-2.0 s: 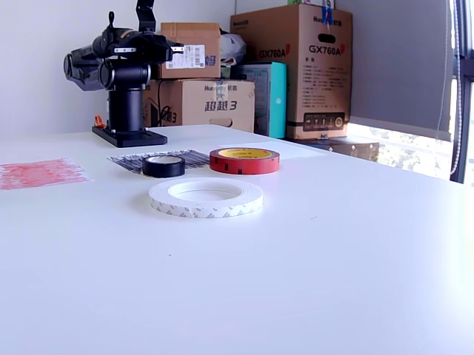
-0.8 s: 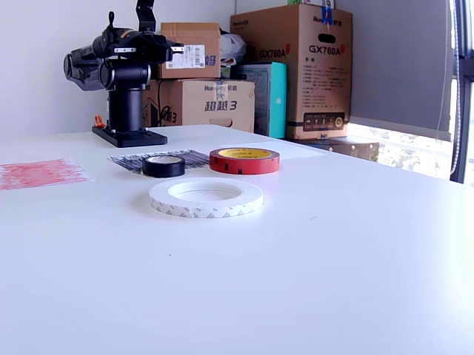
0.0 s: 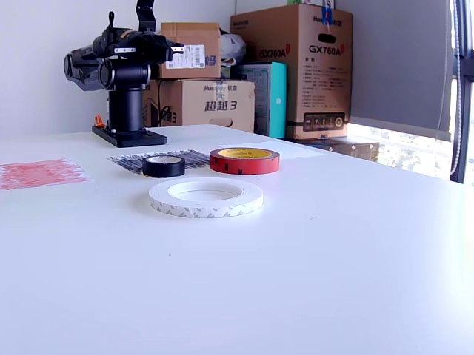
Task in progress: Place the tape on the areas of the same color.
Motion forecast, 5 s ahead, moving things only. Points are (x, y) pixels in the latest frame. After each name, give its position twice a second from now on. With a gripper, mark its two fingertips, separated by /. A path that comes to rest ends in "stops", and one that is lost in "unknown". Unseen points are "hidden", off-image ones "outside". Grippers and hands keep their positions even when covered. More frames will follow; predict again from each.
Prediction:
black robot gripper: (166, 53)/(170, 53) (166, 53)/(170, 53) (167, 47)/(171, 47) outside outside outside (225, 30)/(230, 30) (218, 93)/(224, 92) (210, 118)/(220, 118) (205, 136)/(223, 135) (204, 148)/(228, 145)

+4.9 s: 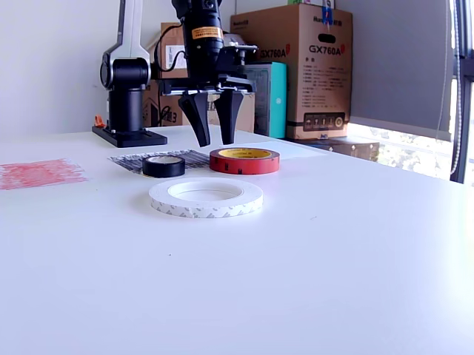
red tape roll: (244, 160) (244, 160) (244, 160) (243, 160) (241, 160) (238, 160) (238, 146) (224, 124) (159, 79) (93, 112) (53, 128)
black robot gripper: (204, 146)/(228, 143) (201, 155)/(229, 153) (200, 155)/(227, 153) (201, 157)/(225, 155) (203, 160)/(222, 158) (205, 163)/(218, 161) (205, 149)/(217, 148) (188, 127)/(201, 126) (121, 81)/(134, 81) (58, 112)/(71, 112) (18, 125)/(31, 125)

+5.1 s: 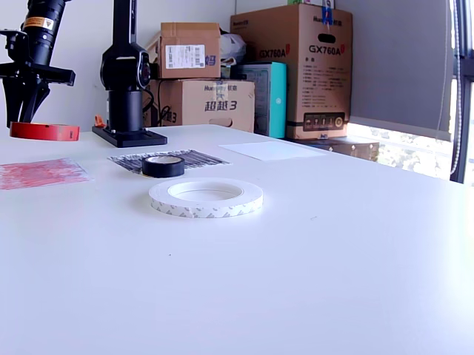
red tape roll: (44, 132) (45, 142) (45, 153) (46, 162) (39, 165) stops
black robot gripper: (10, 127)/(23, 128) (10, 138)/(23, 139) (10, 149)/(23, 149) (11, 157)/(24, 158) (4, 160)/(17, 160) (1, 160)/(21, 162) (0, 152)/(21, 155) (6, 89)/(36, 92) (96, 100)/(129, 101) (138, 135)/(169, 133) (136, 158)/(166, 158)

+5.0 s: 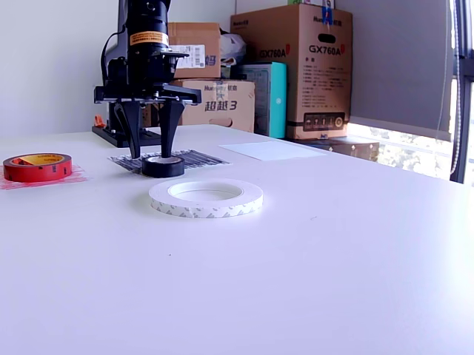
black tape roll: (163, 166) (163, 166) (162, 166) (160, 166) (157, 166) (153, 165) (165, 154) (184, 127) (170, 138) (168, 148) (168, 148)
black robot gripper: (136, 158)/(166, 158) (136, 160)/(165, 159) (127, 160)/(157, 160) (124, 163)/(153, 163) (121, 166)/(149, 165) (128, 165)/(143, 164) (141, 154)/(153, 152) (161, 128)/(172, 127) (149, 138)/(160, 137) (148, 148)/(160, 147) (148, 142)/(164, 141)

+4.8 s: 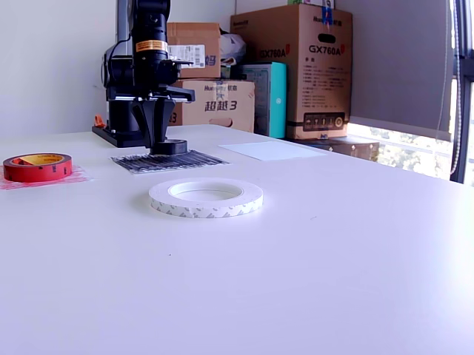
black robot gripper: (149, 148)/(160, 147) (147, 132)/(170, 132) (146, 116)/(179, 117) (150, 114)/(192, 114) (161, 130)/(204, 129) (157, 136)/(200, 135) (144, 141)/(189, 141) (137, 148)/(182, 149) (151, 143)/(190, 145) (165, 137)/(197, 142) (172, 153)/(194, 155)

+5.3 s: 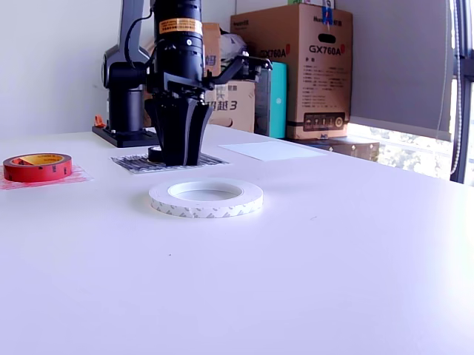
white tape roll: (206, 197) (206, 197) (206, 197) (206, 197) (206, 197) (206, 197) (204, 197) (196, 198) (195, 192) (220, 162) (278, 141)
black robot gripper: (175, 165)/(190, 165) (184, 169)/(198, 167) (197, 173)/(207, 171) (200, 175)/(208, 173) (198, 179)/(206, 175) (196, 183)/(206, 178) (200, 187)/(207, 180) (200, 187)/(206, 183) (201, 183)/(207, 179) (224, 158)/(229, 155) (276, 137)/(277, 135)

